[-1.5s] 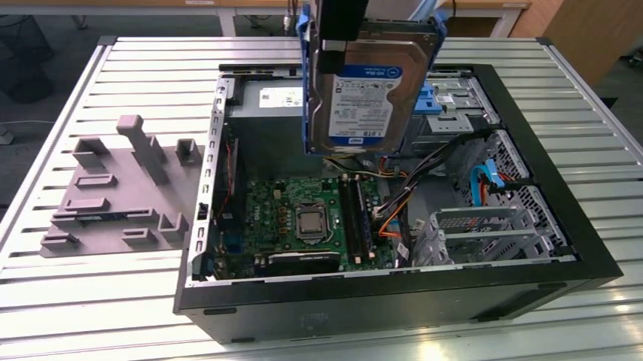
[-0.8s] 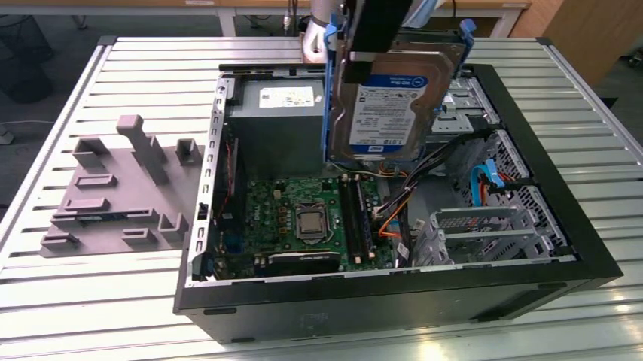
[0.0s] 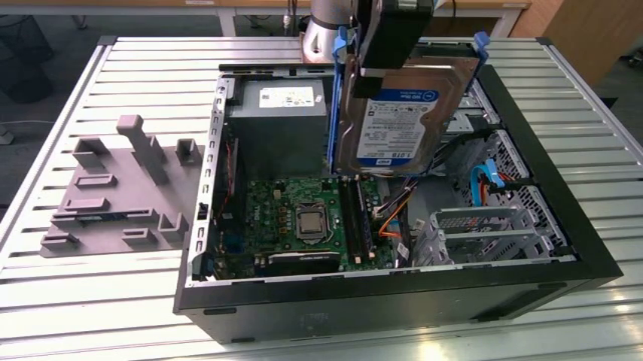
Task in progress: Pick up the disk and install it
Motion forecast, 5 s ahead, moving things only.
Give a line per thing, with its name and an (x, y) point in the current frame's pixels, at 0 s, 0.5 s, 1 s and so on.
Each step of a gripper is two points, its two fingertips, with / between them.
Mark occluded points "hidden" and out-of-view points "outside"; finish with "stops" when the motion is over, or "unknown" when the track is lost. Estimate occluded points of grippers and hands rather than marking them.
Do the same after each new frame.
hard disk in blue caddy: (401, 108) (412, 114) (423, 120) (434, 126) (440, 138) (452, 147) (468, 153) (482, 158) (490, 162) (498, 165) (508, 165)
gripper: (363, 76)/(366, 96) (367, 85)/(371, 106) (389, 88)/(394, 109) (395, 95)/(400, 117) (399, 107)/(405, 130) (409, 117)/(416, 141) (431, 123)/(439, 147) (448, 128)/(457, 152) (454, 132)/(464, 156) (461, 135)/(471, 160) (475, 136)/(486, 160)

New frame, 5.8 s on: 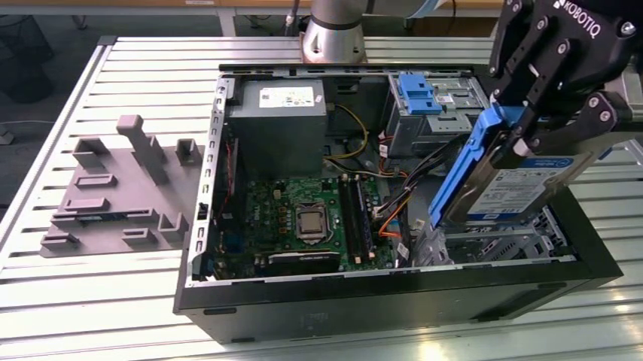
hard disk in blue caddy: (522, 166) (525, 168) (527, 169) (527, 169) (528, 170) (528, 171) (528, 171) (525, 175) (522, 178) (522, 178) (516, 185)
gripper: (491, 138)/(503, 162) (495, 139)/(507, 163) (497, 139)/(509, 163) (501, 141)/(513, 165) (503, 142)/(516, 166) (502, 142)/(514, 165) (500, 143)/(512, 166) (497, 146)/(509, 170) (495, 150)/(507, 173) stops

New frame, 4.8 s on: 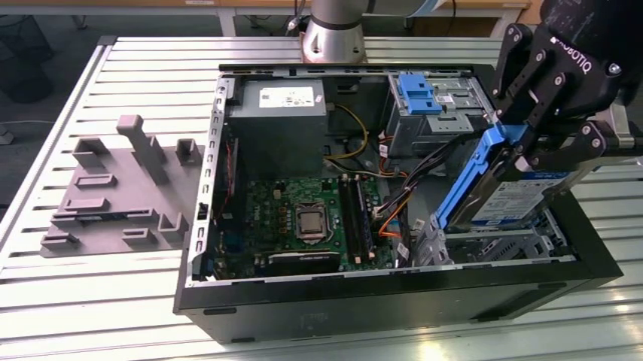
hard disk in blue caddy: (521, 178) (507, 196) (492, 213) (478, 231) (472, 238) stops
gripper: (494, 152)/(505, 175) (493, 153)/(505, 176) (488, 155)/(502, 184) (486, 158)/(500, 186) (483, 166)/(494, 190) (483, 179)/(487, 188) (483, 187)/(483, 187) stops

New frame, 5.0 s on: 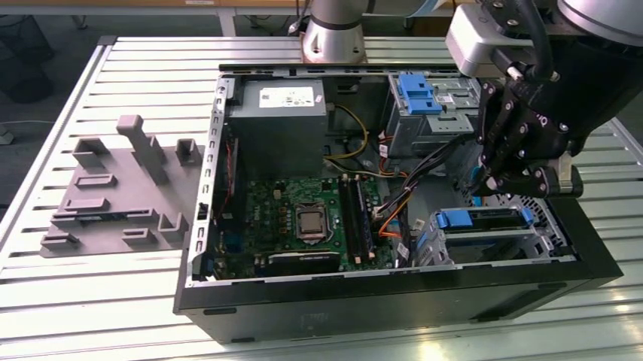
gripper: (481, 190)/(481, 191) (481, 191)/(481, 191) (486, 190)/(487, 191) (505, 189)/(505, 190) (523, 188)/(523, 189) (527, 187)/(527, 188) (524, 183)/(527, 189) (515, 179)/(523, 194) (510, 176)/(517, 191) (507, 177)/(514, 192) (505, 180)/(511, 194)

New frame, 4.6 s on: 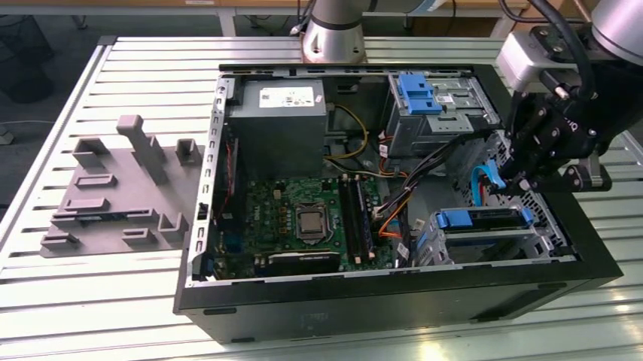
gripper: (507, 178)/(514, 192) (504, 180)/(511, 194) (505, 184)/(507, 188) (507, 185)/(509, 189) (510, 189)/(512, 193) (511, 192)/(513, 197) (512, 199)/(514, 203) (507, 200)/(509, 205) stops

